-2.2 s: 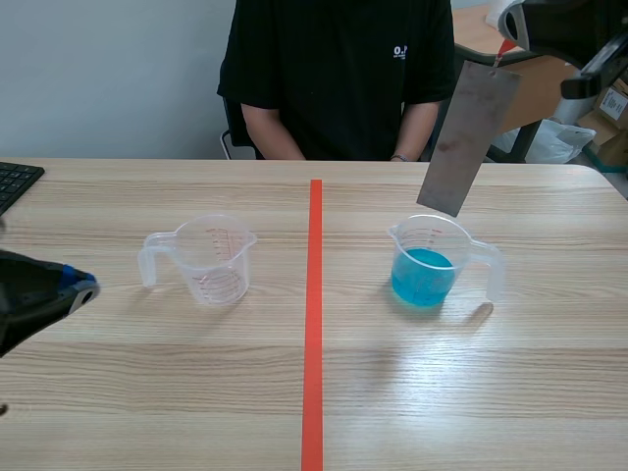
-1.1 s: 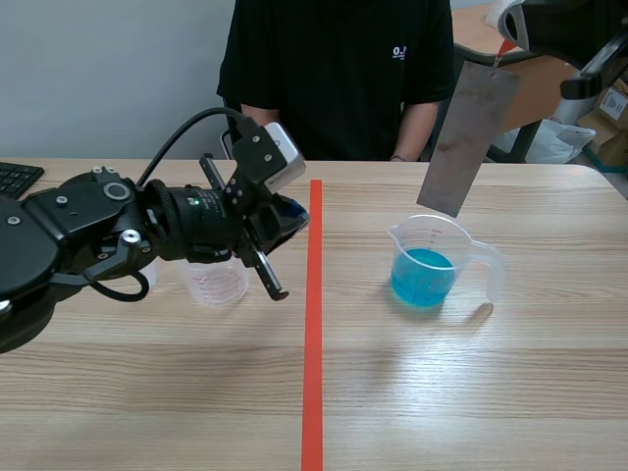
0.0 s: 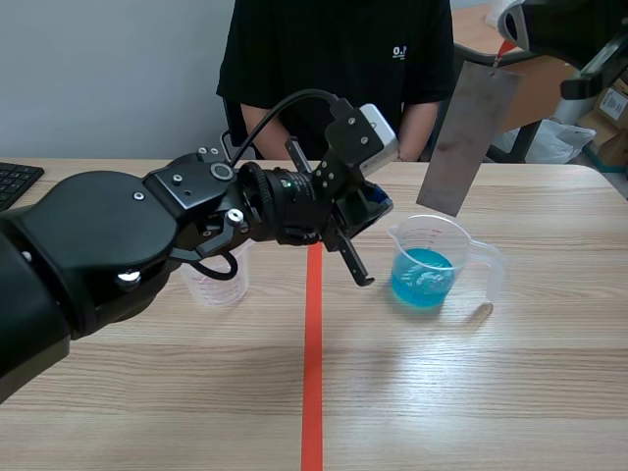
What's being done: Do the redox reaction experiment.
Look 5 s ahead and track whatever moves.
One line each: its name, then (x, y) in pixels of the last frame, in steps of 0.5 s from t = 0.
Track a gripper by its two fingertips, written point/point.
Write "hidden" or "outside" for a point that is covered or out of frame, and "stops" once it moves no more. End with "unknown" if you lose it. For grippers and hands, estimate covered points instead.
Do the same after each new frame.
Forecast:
metal plate with red clip: (470, 135) (470, 135) (470, 135) (470, 135) (472, 138) (472, 139) (473, 139) (460, 126) (371, 105) (260, 95) (189, 119)
robot's left gripper: (385, 202)/(385, 202) (385, 201)/(385, 201) (385, 201)/(385, 201) (355, 202)/(355, 202) (214, 253)/(214, 253) outside outside outside outside stops
robot's right gripper: (513, 13)/(515, 11) (513, 13)/(515, 11) (513, 13)/(515, 11) (513, 13)/(515, 11) (513, 16)/(515, 14) (514, 20)/(516, 18) (514, 20)/(516, 18) (504, 6)/(506, 4) outside outside outside

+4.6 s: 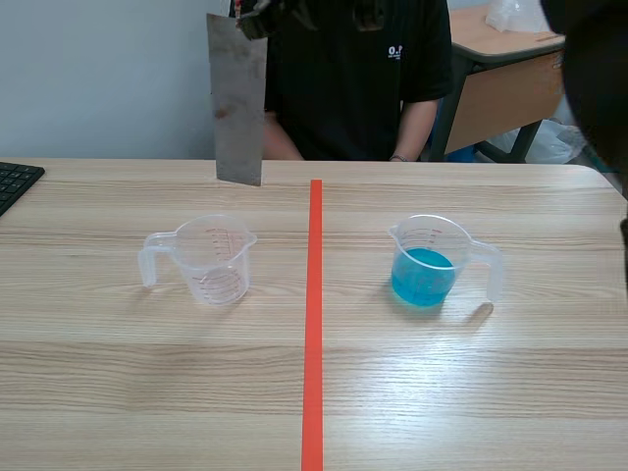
metal plate with red clip: (237, 96) (177, 125) (165, 167) (185, 185) (206, 203) (208, 218) (205, 234) (202, 253) (199, 269) stops
robot's left gripper: outside outside outside outside outside outside outside outside outside outside outside/(29, 359)
robot's right gripper: outside outside (130, 53)/(132, 51) (161, 91)/(163, 89) (185, 122)/(187, 120) (188, 155)/(189, 153) (147, 193)/(185, 139) (57, 138)/(142, 85) (240, 173)/(312, 117) (351, 191)/(431, 133) (389, 259)/(475, 190)

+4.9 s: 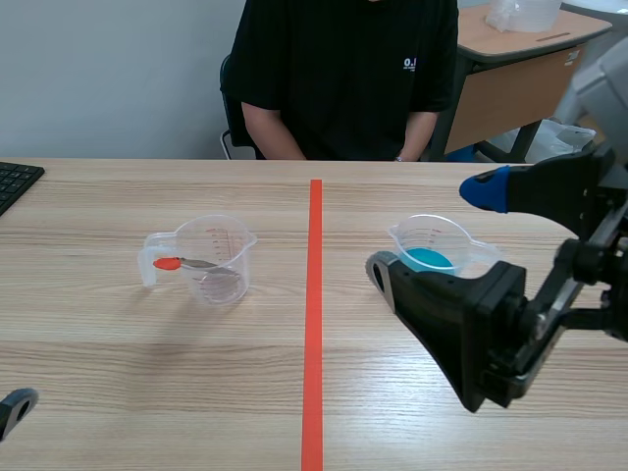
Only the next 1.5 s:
robot's left gripper: outside/(20, 388) outside/(57, 264) (25, 206)/(89, 270) (24, 219)/(96, 273)
robot's right gripper: (382, 260)/(466, 192) (399, 245)/(486, 177) stops

